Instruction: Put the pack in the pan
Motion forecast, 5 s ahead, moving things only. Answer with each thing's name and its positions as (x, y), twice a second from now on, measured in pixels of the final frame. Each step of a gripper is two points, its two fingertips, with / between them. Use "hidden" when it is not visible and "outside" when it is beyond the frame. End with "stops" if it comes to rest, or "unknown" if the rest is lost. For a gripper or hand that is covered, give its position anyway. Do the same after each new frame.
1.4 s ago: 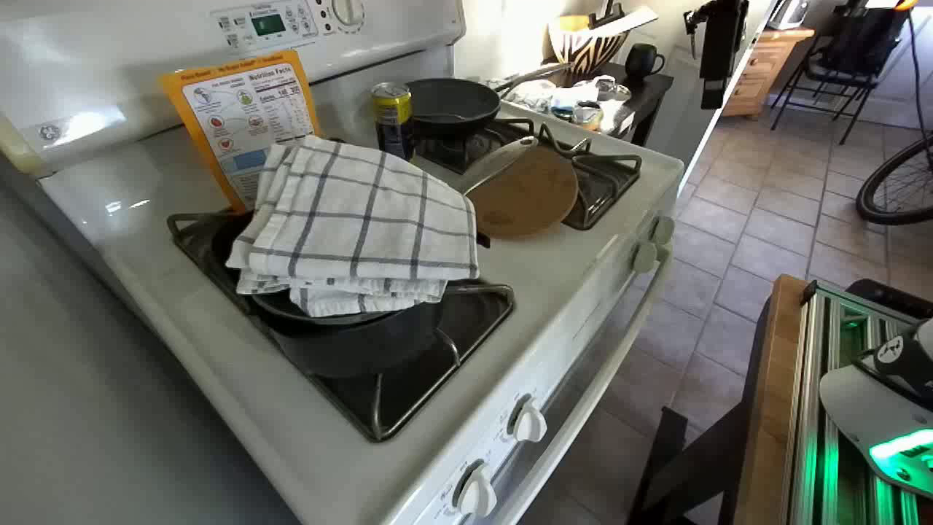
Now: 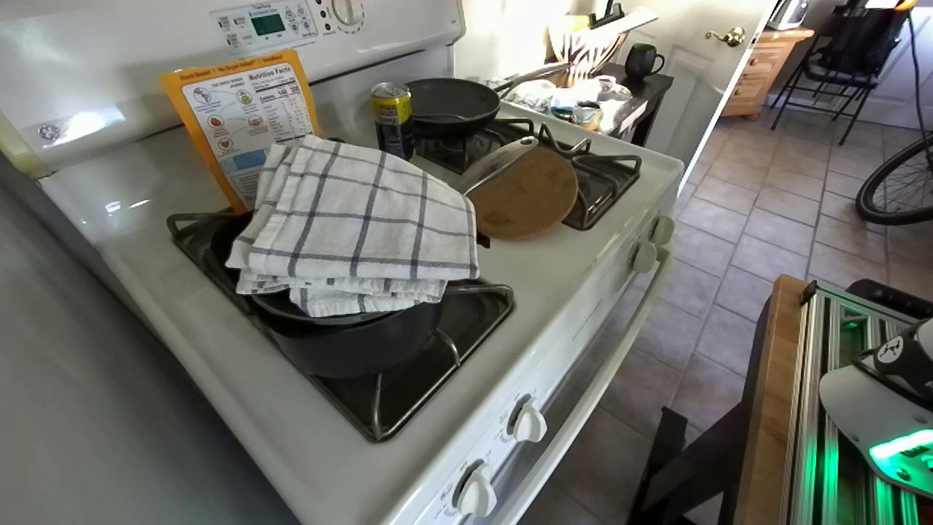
orange food pack: (257, 134) (257, 134) (257, 134) (257, 134) (257, 134) (257, 134) (257, 134) (257, 134) (264, 134) (274, 48) hidden
black robot gripper: outside outside outside outside (264, 19)/(316, 47) (235, 27)/(290, 61) (219, 49)/(276, 88) (242, 87)/(271, 114) (266, 110)/(273, 118) outside outside

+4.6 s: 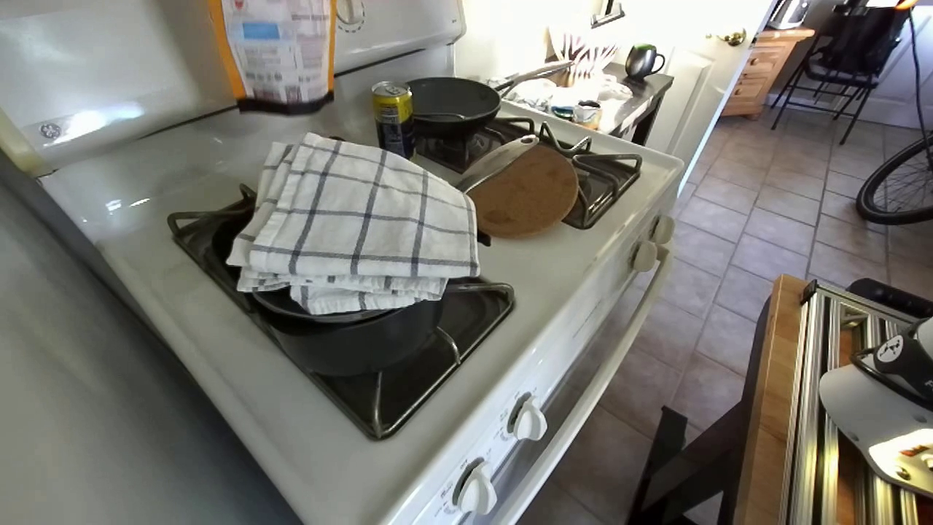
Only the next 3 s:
orange food pack: (276, 28) hidden (437, 0) (433, 23) (432, 42) (437, 56) (440, 67)

